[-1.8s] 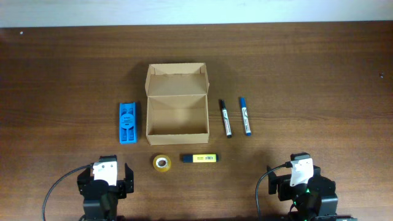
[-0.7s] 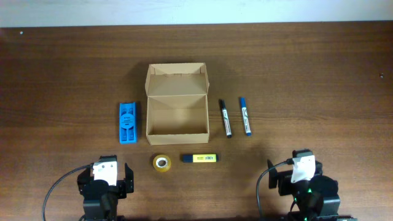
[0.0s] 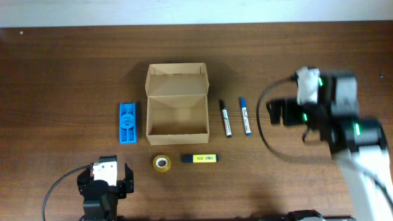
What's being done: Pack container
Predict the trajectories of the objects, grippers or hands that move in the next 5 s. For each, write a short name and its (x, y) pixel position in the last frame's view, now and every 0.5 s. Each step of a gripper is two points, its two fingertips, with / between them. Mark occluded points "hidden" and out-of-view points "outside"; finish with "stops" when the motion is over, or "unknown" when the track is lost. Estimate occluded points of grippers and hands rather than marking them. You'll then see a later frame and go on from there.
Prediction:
blue-capped marker: (246, 116) (246, 116) (246, 116) (246, 116) (245, 114) (242, 106) (238, 97) (192, 103) (182, 111) (179, 116) (179, 119)
robot's right gripper: (268, 103)/(300, 99) (241, 92)/(271, 88) (235, 104)/(262, 102) (238, 115)/(259, 115) (242, 118)/(254, 118) (248, 119)/(249, 119) (241, 102)/(241, 102) (189, 105)/(191, 103) (178, 110)/(179, 107) (177, 119)/(180, 113) (171, 113)/(178, 101)

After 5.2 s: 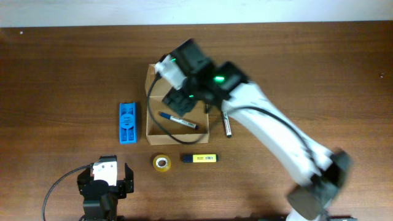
black-capped marker: (225, 118) (225, 118) (225, 118) (225, 118) (225, 118) (227, 118) (227, 113) (216, 106) (189, 107) (180, 115) (175, 130)
robot's right gripper: (171, 101)/(190, 78) (233, 90)/(263, 83) (227, 117)/(254, 114) (220, 122)/(244, 119) (224, 125)/(236, 124) (226, 124)/(232, 124) (228, 125)/(229, 125) (227, 99)/(227, 99) (189, 106)/(191, 103) (184, 120)/(186, 117) (178, 121)/(186, 106)

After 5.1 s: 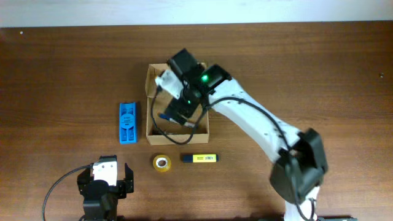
yellow highlighter: (200, 158) (200, 158) hidden hidden hidden hidden hidden (201, 162) (199, 168) (179, 157) hidden
robot's right gripper: (171, 117)/(186, 93) (201, 136)/(213, 103) (218, 175)/(226, 143) (206, 195)/(209, 165) (197, 184)/(201, 154) (196, 176)/(200, 148) (198, 173)/(202, 149) (199, 165)/(200, 161) (199, 172)/(200, 169) (178, 162)/(179, 159) (167, 122)/(168, 116)

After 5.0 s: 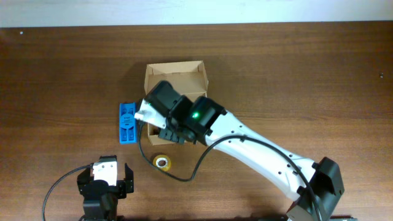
yellow highlighter: hidden (179, 119) (177, 129) stops
robot's left gripper: (92, 168)/(125, 166) (92, 168)/(125, 166) (92, 168)/(125, 166) (92, 168)/(125, 166) (92, 168)/(125, 166) (92, 168)/(125, 166) (92, 168)/(125, 166) (90, 168)/(124, 166) (82, 122)/(121, 125) (109, 103)/(140, 105) (113, 118)/(141, 111)
robot's right gripper: (166, 124)/(168, 118) (177, 114)/(179, 109) (175, 122)/(178, 112) (172, 121)/(188, 93) (199, 138)/(221, 110) (234, 174)/(258, 145) (238, 180)/(262, 152) stops

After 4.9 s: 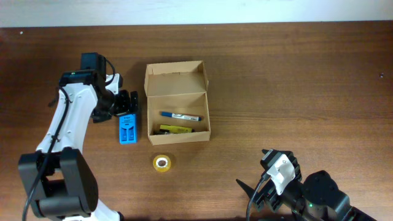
blue whiteboard eraser: (128, 123) (128, 123) (128, 123) (127, 123) (126, 123) (125, 118) (120, 103) (152, 96) (177, 111) (176, 114) (176, 118)
robot's left gripper: (113, 117)/(140, 110) (114, 125)/(141, 118) (111, 131)/(138, 126) (115, 132)/(137, 129) (121, 129)/(134, 127) (121, 129)/(134, 126) (113, 107)/(128, 105) (142, 96)/(157, 99) (167, 109)/(179, 118) (166, 111)/(177, 121) (166, 115)/(178, 127)

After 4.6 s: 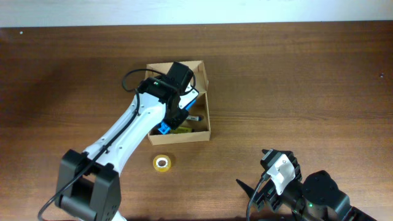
blue whiteboard eraser: (176, 115) (176, 119) (176, 122) stops
robot's left gripper: (166, 111)/(177, 121) (165, 114)/(179, 127) (163, 109)/(179, 121) (140, 139)/(163, 136) (143, 187)/(157, 168) (153, 184)/(163, 165) (155, 183)/(163, 164) (156, 182)/(164, 164) (157, 182)/(162, 168) (161, 176)/(162, 172) (159, 175)/(160, 172)

